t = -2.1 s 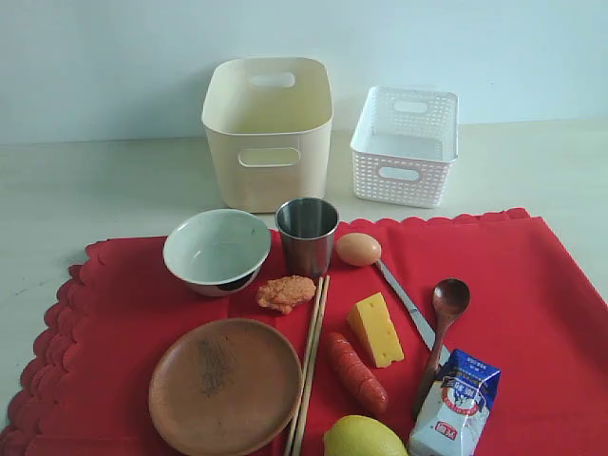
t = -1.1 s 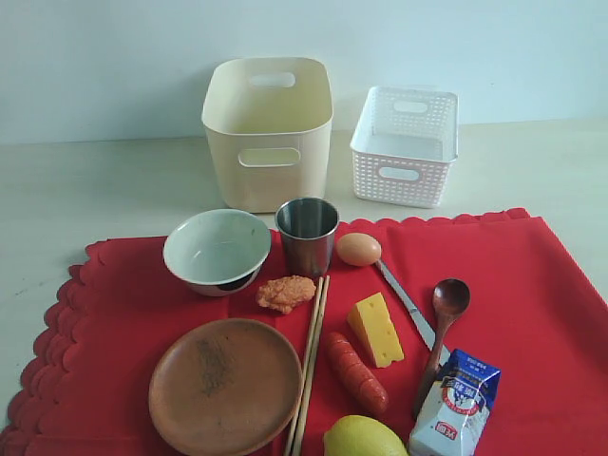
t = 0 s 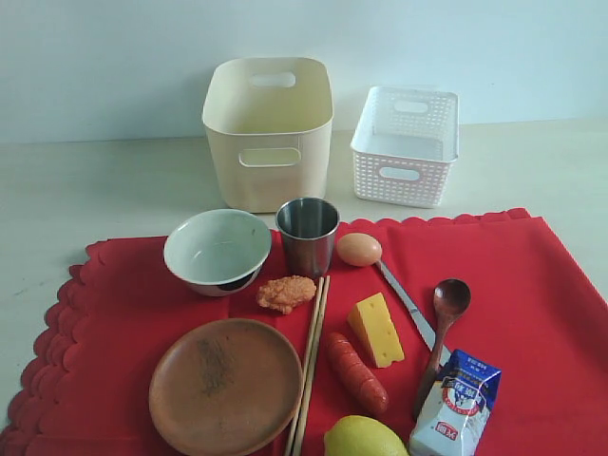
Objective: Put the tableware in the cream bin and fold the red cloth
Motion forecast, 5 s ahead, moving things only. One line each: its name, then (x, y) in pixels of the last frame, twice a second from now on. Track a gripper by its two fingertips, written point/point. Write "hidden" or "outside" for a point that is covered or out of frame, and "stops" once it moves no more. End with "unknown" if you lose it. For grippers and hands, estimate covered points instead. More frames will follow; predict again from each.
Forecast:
brown egg: (359, 249) (359, 249) (359, 249) (359, 249) (359, 249) (359, 249) (359, 249) (359, 249) (360, 240) (358, 204) (409, 116)
robot's right gripper: outside outside outside outside (518, 207)/(520, 206) (414, 217)/(438, 197) (369, 241)/(387, 205) (351, 260)/(368, 225) (355, 270)/(369, 244) (354, 230)/(371, 205) (404, 145)/(429, 121)

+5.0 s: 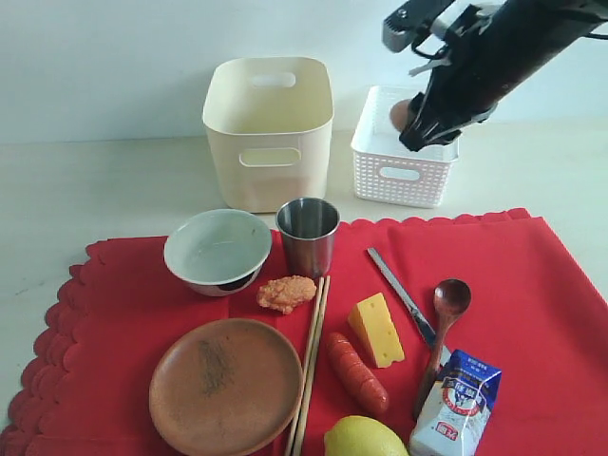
brown egg: (409, 116) (421, 80) hidden hidden (424, 168) (419, 169) (419, 169) hidden hidden (419, 169) (419, 169)
yellow cheese wedge: (376, 330) (376, 330) (376, 330) (376, 330) (376, 330) (376, 330) (376, 330) (378, 327) (388, 284) (405, 149) (401, 137)
white perforated basket: (405, 147) (405, 147) (411, 148) (419, 150) stops
robot's right gripper: (404, 145)/(429, 121) (406, 105)/(435, 95) (409, 156)/(435, 144) (418, 157)/(443, 143) (425, 116)/(463, 97) (425, 125)/(465, 117) (402, 216)/(442, 201) (353, 320)/(392, 294) (359, 313)/(384, 295) (389, 119)/(418, 103) (386, 117)/(412, 109)

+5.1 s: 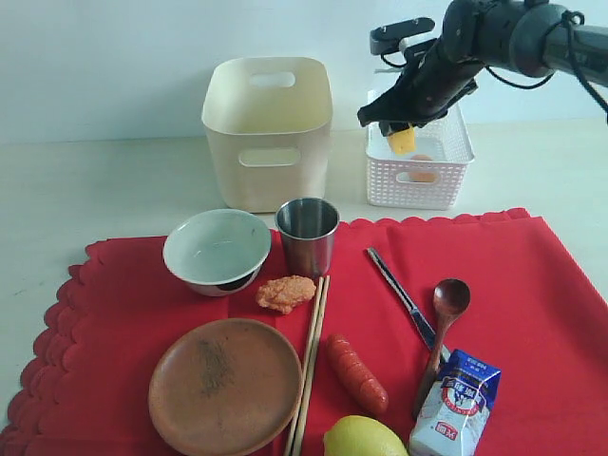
yellow cheese wedge: (400, 134) (399, 161) (393, 166) (392, 166) (392, 166) (392, 166) (392, 166) (392, 166) hidden hidden hidden
orange fried chicken piece: (286, 294) (286, 294) (286, 294) (286, 294) (286, 294) (286, 294) (286, 294) (286, 294) (286, 294) (287, 294) (313, 257)
robot's right gripper: (382, 130)/(407, 123) (380, 156)/(403, 149) (380, 153)/(414, 142) (389, 96)/(427, 87) (345, 95)/(382, 83) (286, 221)/(307, 187) (287, 329)/(276, 283) (286, 318)/(276, 275) (284, 311)/(274, 268) (294, 316)/(286, 281) (308, 306)/(299, 269)

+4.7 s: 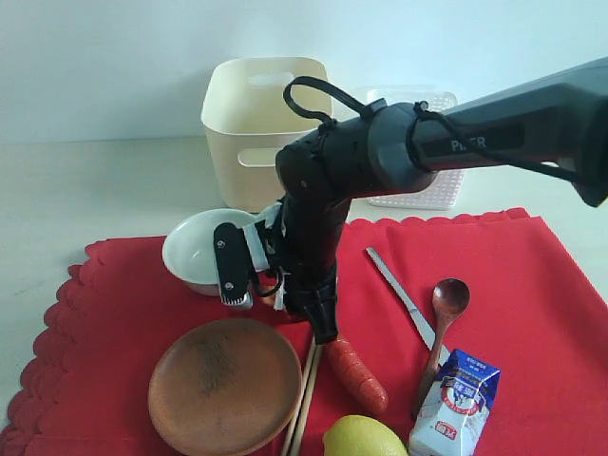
orange fried chicken piece: (288, 294) (330, 231) (372, 168) (414, 105) (404, 130) (382, 140) (401, 143) stops
robot's right gripper: (301, 320)/(292, 285) (296, 274)/(288, 235) (339, 100)/(360, 66) (396, 106)/(425, 99) (385, 133)/(411, 125) (381, 137)/(418, 124) (396, 111)/(429, 100) (409, 82)/(446, 75) (438, 152)/(474, 139) (384, 341)/(399, 292) (353, 453)/(355, 377)

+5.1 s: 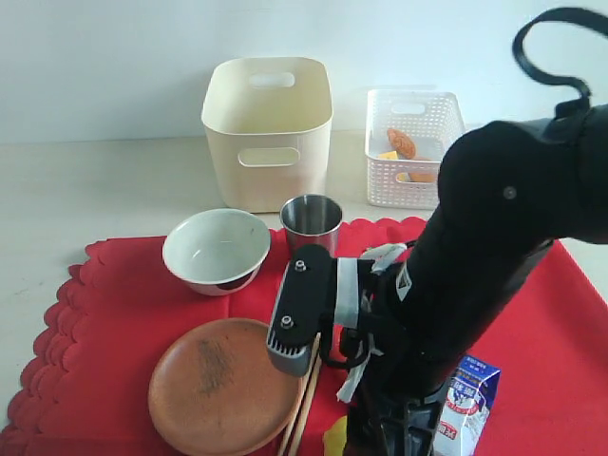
brown egg: (419, 169) (419, 169) (419, 169) hidden (419, 169) (419, 169) (419, 169) (419, 169) (424, 167) (435, 160) (434, 152)
yellow lemon: (365, 443) (365, 443) (362, 429) (347, 360) (380, 184) (418, 112) (416, 115) (413, 140) (418, 157) (419, 169) (423, 167)
robot's right gripper: outside/(357, 386) outside/(367, 411) outside/(366, 429) (337, 425)/(353, 355) (345, 195)/(383, 151) (392, 111)/(434, 89) (396, 106)/(434, 98) (394, 145)/(429, 135) (395, 155)/(430, 145) (399, 143)/(442, 127) (409, 99)/(454, 85)

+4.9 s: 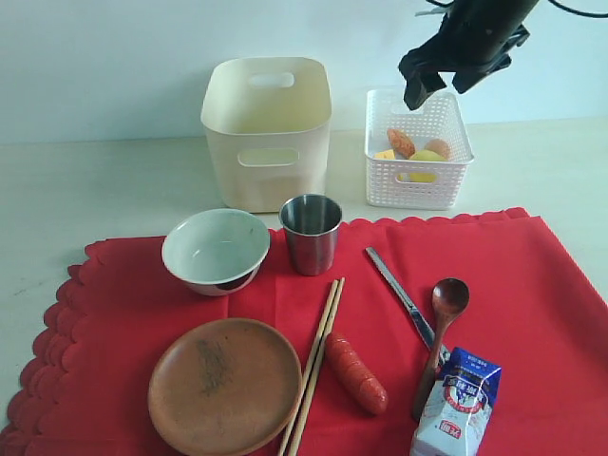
red sausage: (357, 373) (357, 373) (357, 373) (357, 373) (357, 373) (357, 373) (357, 373) (366, 345) (383, 229) (399, 113) (431, 74)
robot's right gripper: (407, 105)/(454, 90) (412, 77)/(459, 67) (437, 153)/(487, 142) (398, 234)/(446, 208) (347, 286)/(390, 249) (334, 359)/(374, 315) (332, 384)/(372, 341) (349, 389)/(370, 366) (364, 345)/(382, 320) (342, 157)/(369, 138) (441, 61)/(470, 56)

